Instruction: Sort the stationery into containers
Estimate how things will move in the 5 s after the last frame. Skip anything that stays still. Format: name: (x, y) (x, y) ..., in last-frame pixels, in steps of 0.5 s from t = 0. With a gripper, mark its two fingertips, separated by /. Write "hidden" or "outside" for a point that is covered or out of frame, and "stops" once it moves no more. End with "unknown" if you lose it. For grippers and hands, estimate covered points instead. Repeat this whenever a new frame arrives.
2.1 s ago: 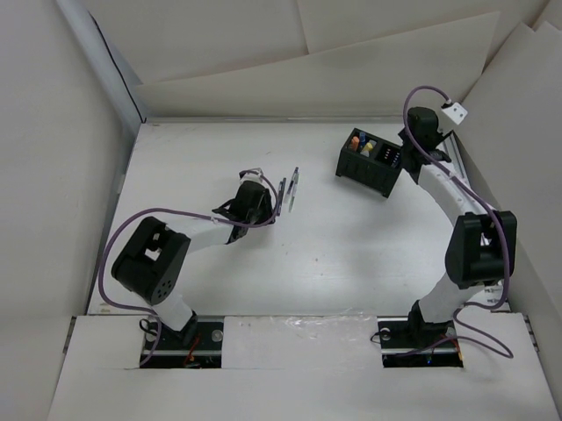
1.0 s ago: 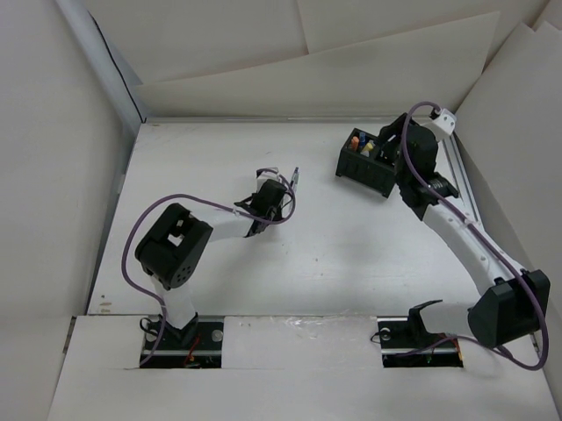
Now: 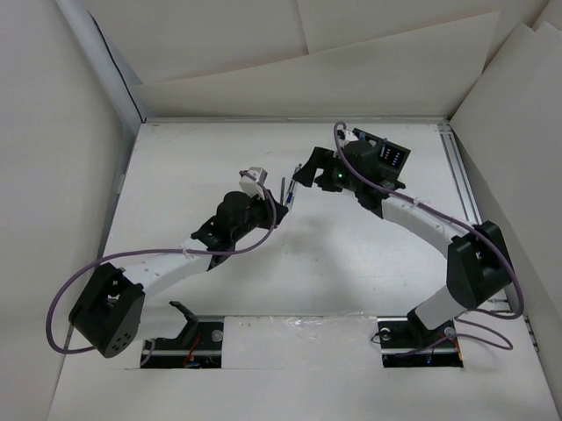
blue pen: (291, 195) (301, 191) (311, 187) (363, 160) hidden hidden hidden hidden hidden (384, 147) (384, 147)
grey pen: (281, 196) (281, 196) (281, 196) (281, 196) (281, 196) (281, 196) hidden hidden hidden (292, 202) (304, 195)
robot's left gripper: (283, 207)/(287, 208) (290, 209)/(293, 210) (286, 207)/(299, 211) (274, 208)/(284, 208) (268, 212)/(279, 212) (269, 214)/(281, 214) (271, 213)/(281, 213) (275, 209)/(278, 209) (269, 211)/(272, 211) (284, 217)/(287, 217) (287, 217)/(293, 219)
robot's right gripper: (294, 176)/(313, 180) (297, 178)/(300, 179) (307, 169)/(308, 170) (396, 130)/(397, 131) (409, 126)/(411, 127) (406, 133)/(408, 134) (395, 133)/(410, 144) (382, 135)/(396, 145) (330, 169)/(330, 169) (293, 189)/(309, 192) (294, 186)/(294, 186)

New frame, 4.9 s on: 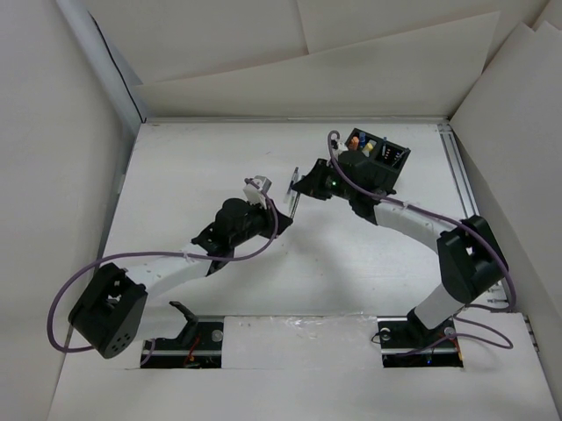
grey pen: (295, 200) (332, 176) hidden hidden hidden hidden hidden (388, 150) (388, 150) hidden (388, 150)
clear pen with dark grip: (292, 184) (292, 184) (292, 184) (292, 184) (292, 184) hidden hidden (287, 196) (297, 197) (332, 179) (386, 155)
robot's left gripper: (289, 218)/(291, 218) (279, 207)/(294, 209) (274, 208)/(288, 208) (273, 205)/(286, 204) (276, 200)/(288, 199) (283, 192)/(286, 192) (270, 204)/(274, 203) (277, 212)/(280, 213) (286, 214)/(289, 215) (283, 217)/(296, 220) (282, 205)/(295, 206)
robot's right gripper: (295, 187)/(296, 187) (337, 156)/(338, 156) (415, 122)/(416, 122) (417, 132)/(418, 133) (405, 130)/(421, 145) (394, 137)/(407, 147) (331, 155)/(349, 161) (294, 182)/(312, 186) (293, 184)/(298, 185) (309, 171)/(310, 172) (418, 133)/(419, 134)

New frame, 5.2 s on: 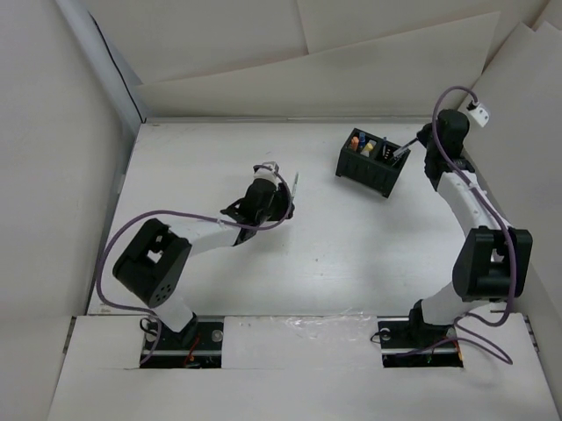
clear pen with dark grip: (405, 147) (390, 153) hidden hidden hidden (400, 155) (400, 155) (400, 155) (400, 155) (400, 155) hidden
pale green pen: (293, 192) (293, 192) hidden hidden hidden (301, 202) (302, 202) (308, 203) (322, 197) (383, 144) (388, 147)
robot's left gripper: (279, 206)/(293, 206) (276, 208)/(290, 207) (282, 202)/(292, 202) (288, 199)/(291, 199) (284, 205)/(287, 205) (294, 214)/(297, 215) (295, 216)/(297, 216) (296, 218)/(299, 219) (291, 214)/(305, 217) stops
robot's right gripper: (427, 126)/(428, 127) (410, 130)/(411, 131) (392, 128)/(408, 140) (369, 146)/(381, 154) (316, 177)/(326, 180) (299, 185)/(311, 188) (299, 187)/(308, 190) (300, 189)/(300, 189) (316, 179)/(317, 180) (413, 116)/(413, 117) (422, 129)/(423, 130)

